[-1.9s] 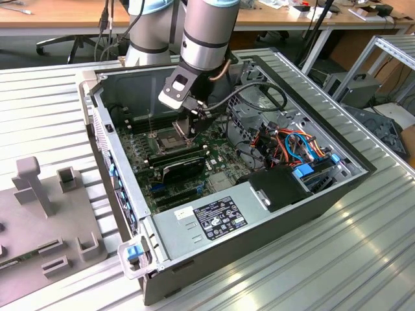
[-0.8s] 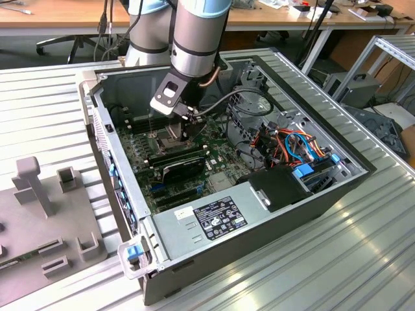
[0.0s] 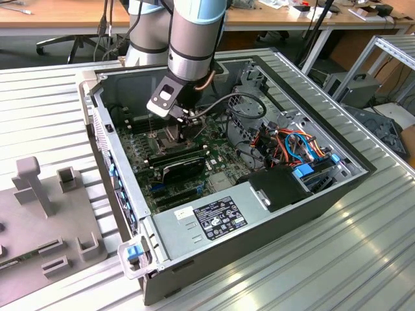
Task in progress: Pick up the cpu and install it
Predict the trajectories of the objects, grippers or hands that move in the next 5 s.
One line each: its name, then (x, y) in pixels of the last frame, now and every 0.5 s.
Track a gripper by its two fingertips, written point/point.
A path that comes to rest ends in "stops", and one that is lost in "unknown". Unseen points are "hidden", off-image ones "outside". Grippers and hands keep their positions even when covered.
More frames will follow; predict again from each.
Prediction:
gripper: (181, 139)/(173, 126) (180, 142)/(172, 129) (179, 144)/(171, 131) (178, 144)/(171, 131) (179, 144)/(171, 130) (178, 142)/(170, 129) (177, 143)/(170, 130) stops

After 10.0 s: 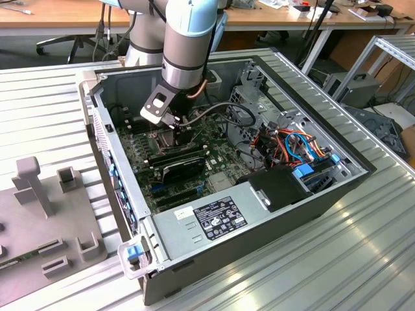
gripper: (177, 145)/(168, 128) (177, 145)/(168, 128) (177, 145)/(168, 128) (177, 144)/(168, 129) (176, 143)/(170, 131) (176, 142)/(170, 130) (177, 141)/(170, 129) (178, 142)/(171, 130) (177, 140)/(171, 130) (174, 135)/(174, 135) (174, 136)/(174, 136)

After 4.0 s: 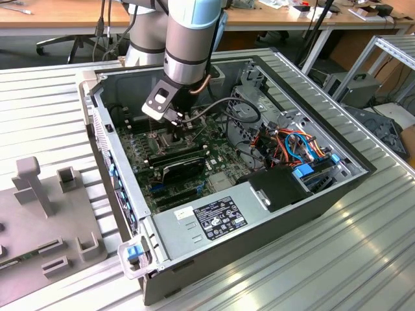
gripper: (177, 140)/(171, 130) (174, 135)/(174, 135) (174, 136)/(174, 136) (174, 138)/(174, 138) (174, 140)/(174, 140) (175, 139)/(174, 139) (176, 136)/(176, 136) (180, 133)/(180, 133) (184, 126)/(183, 126) (185, 123)/(185, 123) (185, 121)/(185, 121)

